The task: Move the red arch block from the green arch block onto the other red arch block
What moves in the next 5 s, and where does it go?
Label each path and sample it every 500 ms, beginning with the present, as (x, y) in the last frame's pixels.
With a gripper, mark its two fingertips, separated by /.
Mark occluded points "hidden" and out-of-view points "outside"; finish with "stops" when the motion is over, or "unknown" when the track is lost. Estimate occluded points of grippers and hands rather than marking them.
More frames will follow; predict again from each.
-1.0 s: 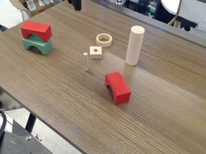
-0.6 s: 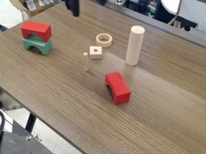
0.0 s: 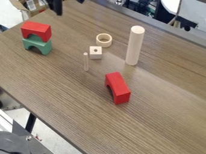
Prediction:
red arch block: (36, 31) (36, 31) (36, 31) (36, 32) (33, 21) (50, 5) (77, 25) (96, 48) (108, 64) (118, 73) (119, 77)
black robot gripper: (59, 14)/(81, 3) (46, 19)/(64, 6) (31, 26)/(47, 14) (31, 37)/(42, 26) (29, 28)/(39, 18) (44, 11)/(56, 3) (68, 32)/(85, 23) (86, 55)/(105, 46) (97, 71)/(117, 61) (107, 80)/(126, 71) (108, 84)/(128, 74)

